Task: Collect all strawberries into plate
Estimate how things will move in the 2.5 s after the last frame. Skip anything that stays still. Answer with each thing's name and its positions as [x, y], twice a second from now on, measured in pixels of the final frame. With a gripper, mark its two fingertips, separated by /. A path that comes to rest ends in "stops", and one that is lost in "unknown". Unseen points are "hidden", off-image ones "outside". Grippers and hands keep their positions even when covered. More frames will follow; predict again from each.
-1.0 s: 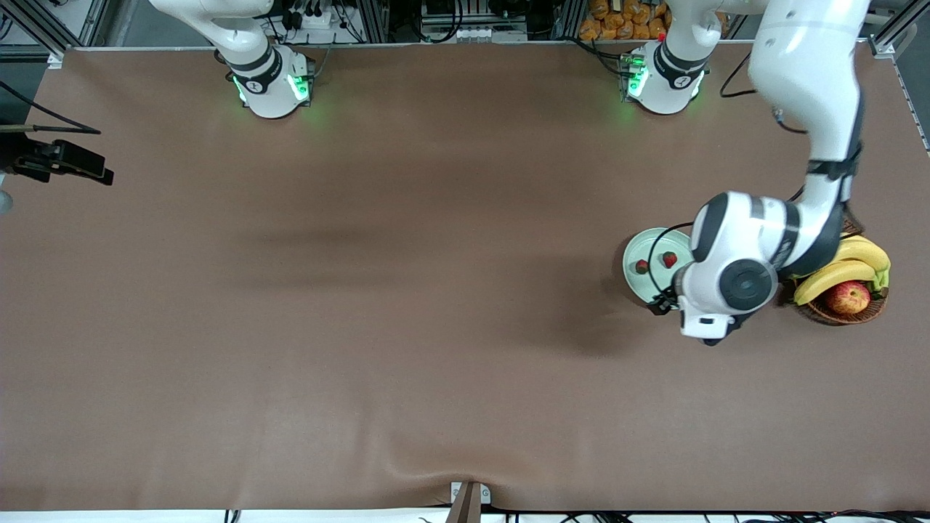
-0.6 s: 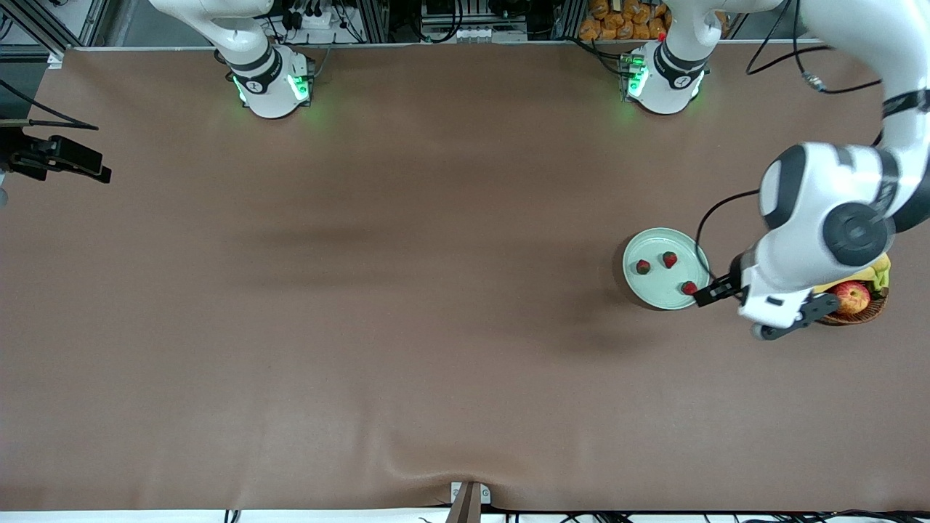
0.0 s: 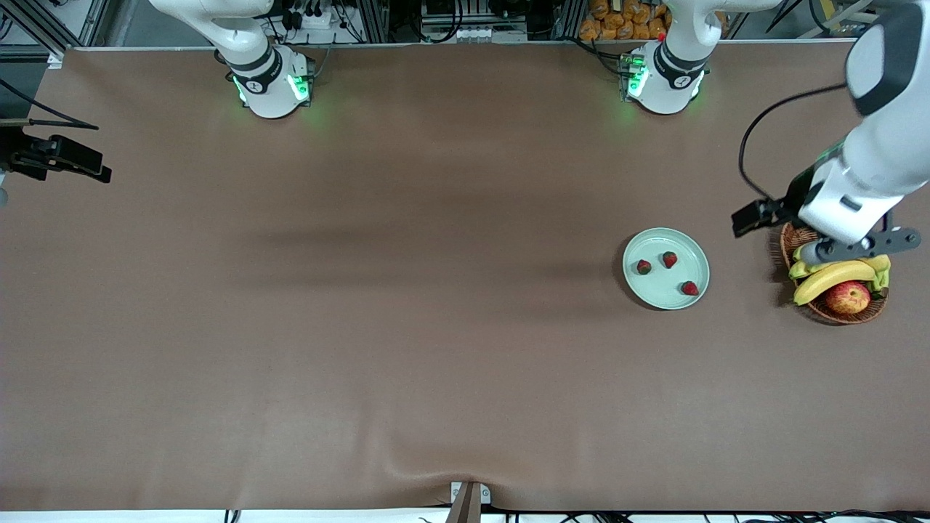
robot's left gripper: [736, 235]/[789, 226] [761, 202]/[820, 202] [761, 184]/[824, 189] [778, 179]/[842, 187] [790, 184]/[853, 189] [790, 184]/[853, 189]

